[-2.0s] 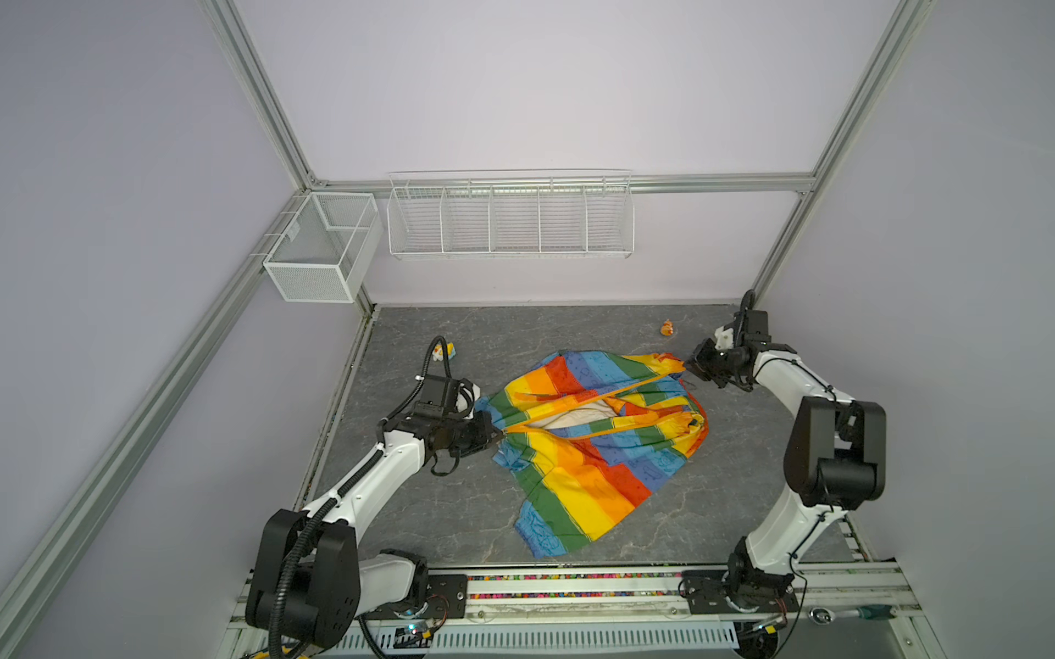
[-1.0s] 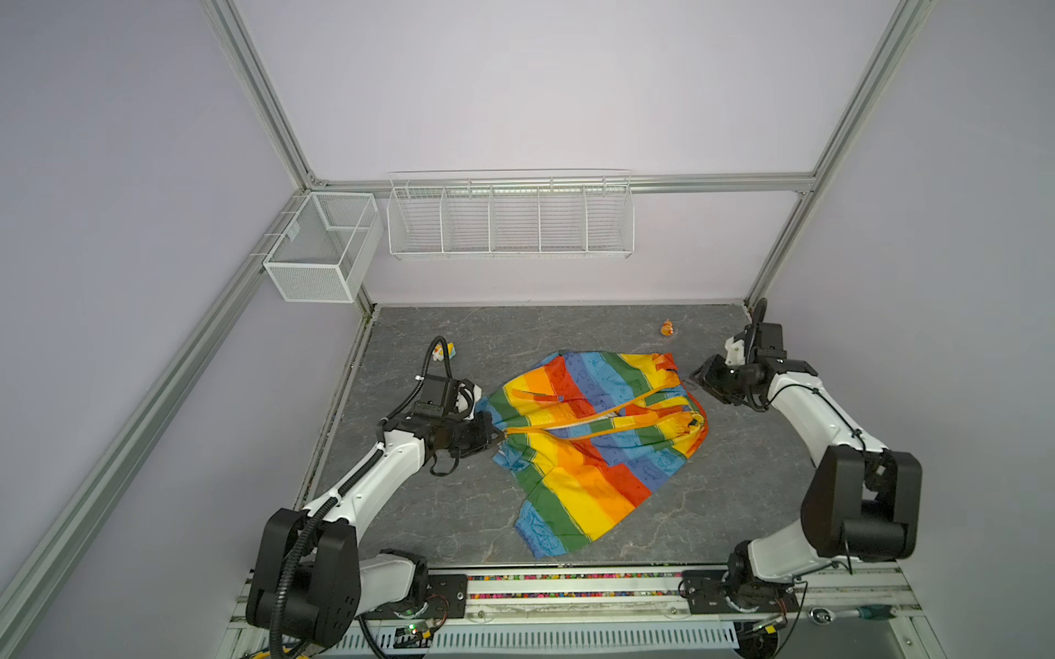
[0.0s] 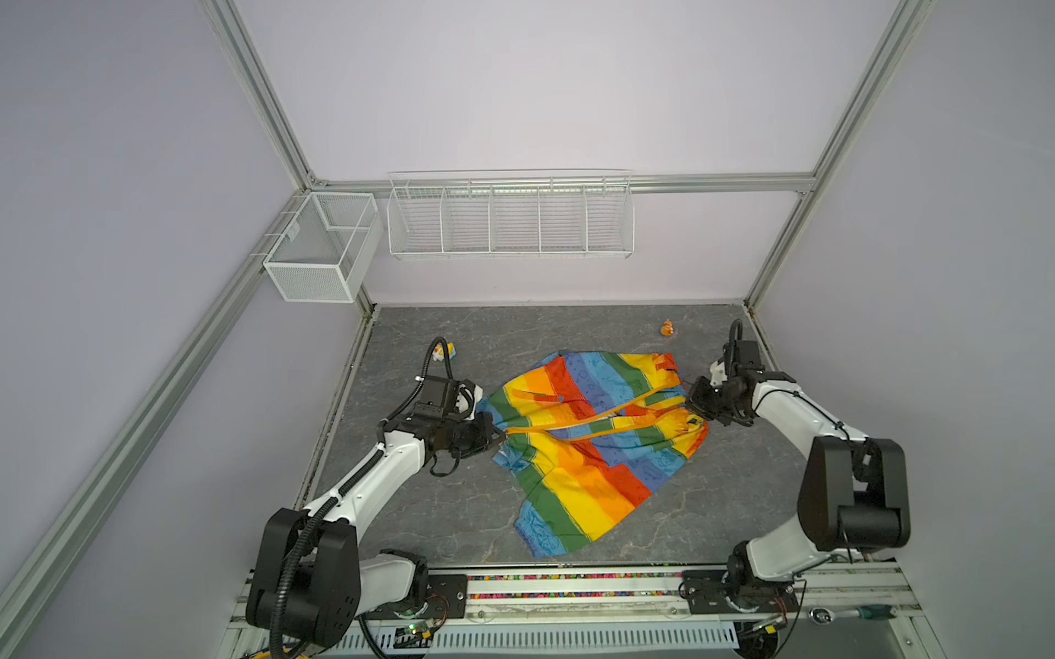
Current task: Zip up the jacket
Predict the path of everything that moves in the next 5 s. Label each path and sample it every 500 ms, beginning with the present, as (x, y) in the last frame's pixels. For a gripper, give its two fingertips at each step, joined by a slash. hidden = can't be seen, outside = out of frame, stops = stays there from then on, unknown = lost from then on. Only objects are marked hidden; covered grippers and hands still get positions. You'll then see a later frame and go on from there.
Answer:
right gripper: (684, 399)/(692, 412) (694, 384)/(702, 394) (676, 399)/(687, 412) (682, 404)/(687, 410) (694, 382)/(697, 387) (689, 378)/(695, 388) (684, 375)/(693, 389) (675, 368)/(685, 383) stops

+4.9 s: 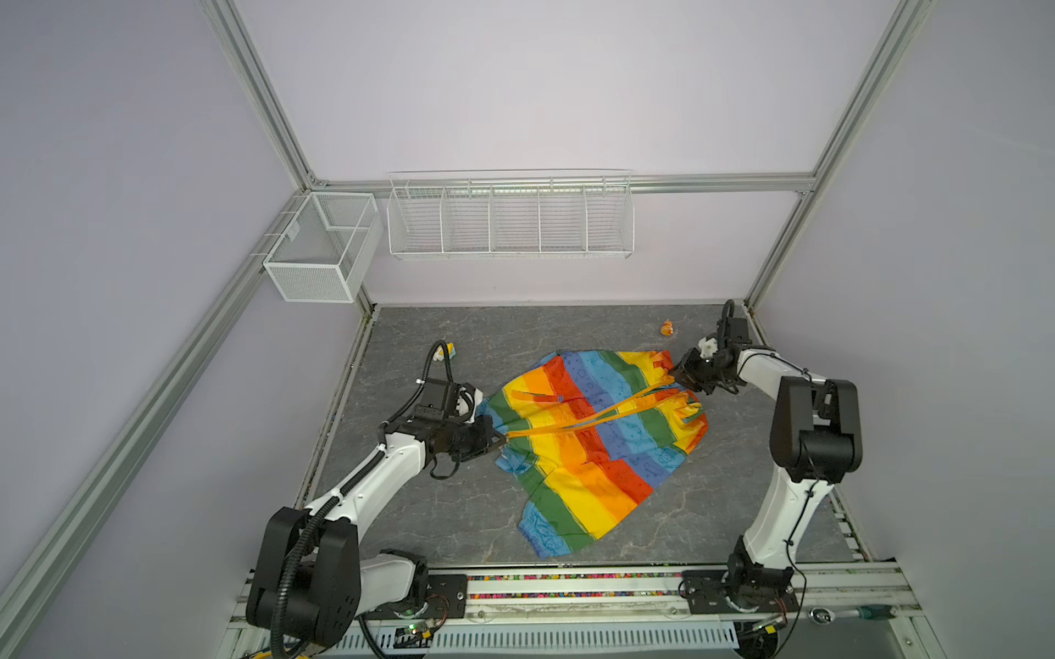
left gripper: (506, 435)/(506, 438) (506, 436)/(506, 439) (506, 437)/(506, 440) (506, 437)/(506, 440) (506, 437)/(506, 440) (506, 437)/(506, 440) (509, 436)/(509, 439) (514, 437)/(514, 440) (516, 436)/(516, 440) (525, 431)/(525, 435) (538, 423)/(538, 428)
right gripper: (668, 371)/(678, 382) (666, 370)/(675, 381) (664, 369)/(673, 379) (663, 367)/(670, 375) (663, 366)/(668, 371) (677, 367)/(681, 373) (682, 384)/(688, 394) (681, 390)/(690, 404) (682, 386)/(692, 400) (639, 386)/(650, 401) (573, 394)/(584, 408)

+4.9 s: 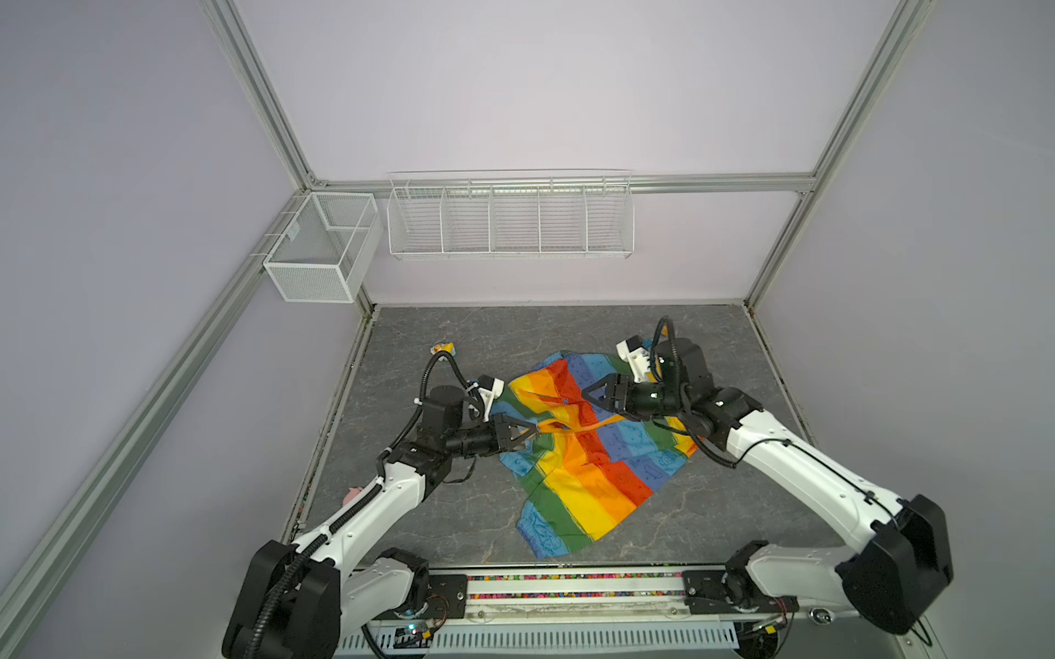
right gripper: (582, 390)/(593, 405) (539, 410)/(546, 420) (536, 409)/(543, 421) (537, 410)/(544, 422) (537, 412)/(542, 420) (536, 414)/(541, 420) (533, 414)/(538, 423) (532, 415)/(537, 427) stops

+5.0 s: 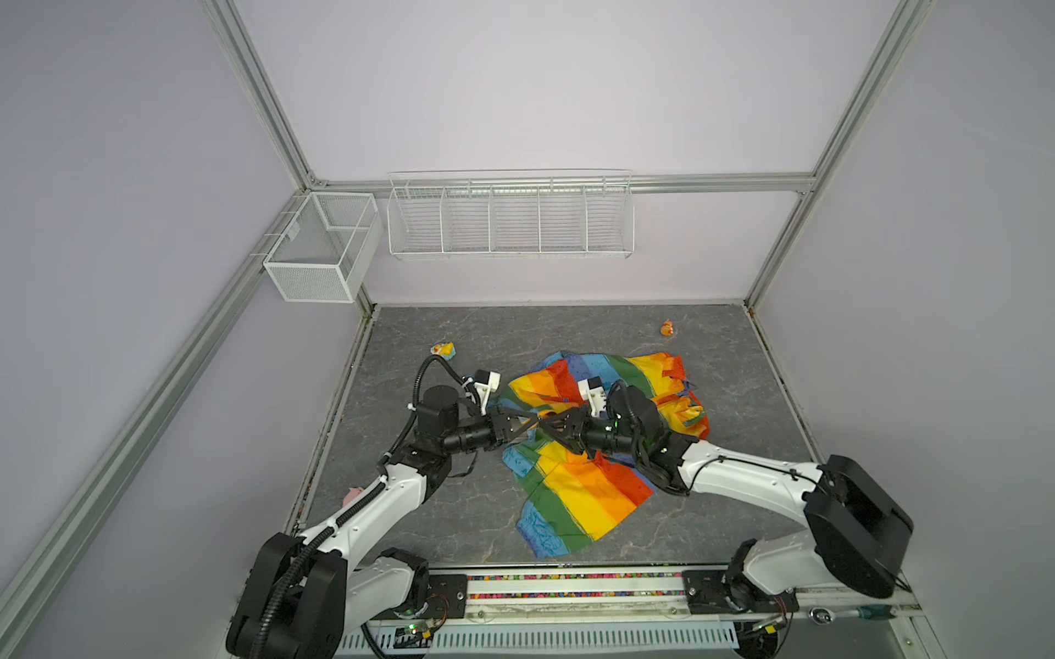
left gripper: (539, 417)/(539, 422) (539, 420)/(539, 425) (537, 420)/(537, 425) (537, 420)/(537, 425) (537, 420)/(537, 425) (537, 419)/(537, 424) (536, 419)/(536, 423) (532, 420)/(532, 423) (526, 420)/(526, 424) (520, 421)/(520, 426) (508, 422)/(508, 427)
right gripper: (537, 422)/(541, 427) (549, 418)/(551, 423) (537, 428)/(541, 433) (529, 432)/(533, 437) (531, 432)/(534, 437) (533, 430)/(537, 435) (537, 431)/(540, 436) (542, 429)/(546, 434) (552, 428)/(554, 433) (564, 427)/(567, 432) (576, 425)/(577, 429)

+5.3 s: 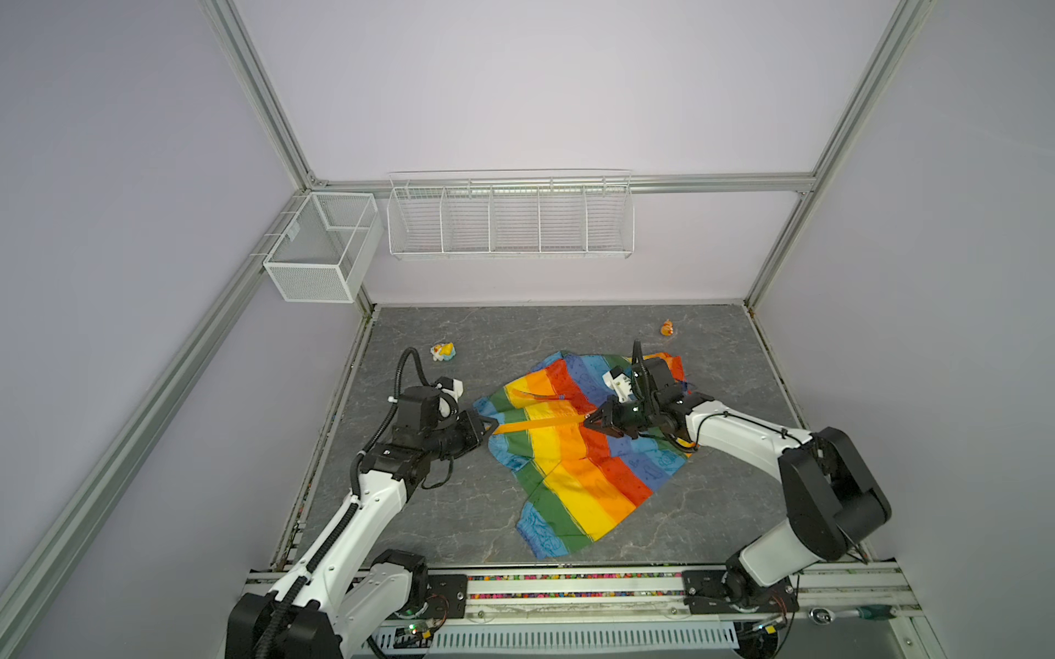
rainbow striped jacket: (588, 442) (581, 445) (579, 446) (579, 446) (579, 446) (580, 446) (582, 396) (582, 366) (575, 409) stops
left gripper: (498, 422)/(498, 427) (488, 421)/(488, 426) (481, 415)/(481, 422) (480, 417)/(480, 423) (480, 417)/(480, 423) (481, 417)/(481, 423) (479, 331)/(479, 337) (479, 297)/(477, 303) (480, 427)/(481, 436) (469, 392)/(475, 416) (451, 378)/(462, 404)
right gripper: (584, 422)/(585, 425) (595, 424)/(597, 429) (607, 420)/(608, 425) (633, 415)/(635, 420) (661, 417)/(663, 420) (676, 418)/(678, 422) (684, 345)/(686, 349) (684, 315)/(686, 320) (665, 417)/(669, 425) (691, 380)/(705, 394) (715, 377)/(729, 372)

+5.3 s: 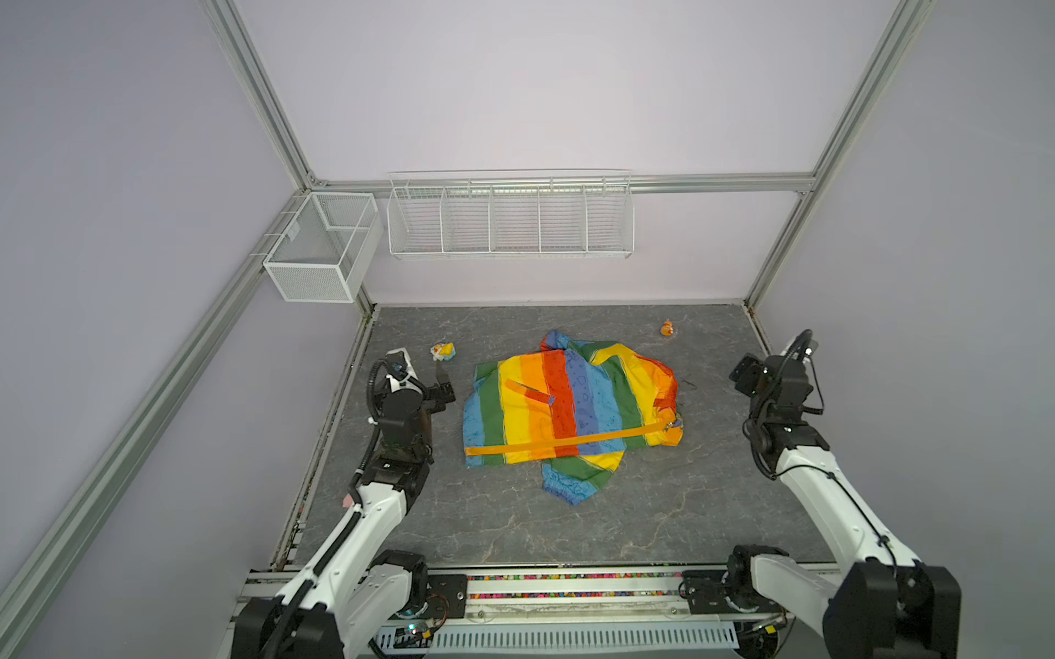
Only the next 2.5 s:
left gripper: (440, 369)/(453, 397) (410, 394)/(444, 397) (388, 404)/(434, 390) stops
right gripper: (730, 376)/(743, 359) (710, 394)/(736, 376) (695, 402)/(727, 384) stops

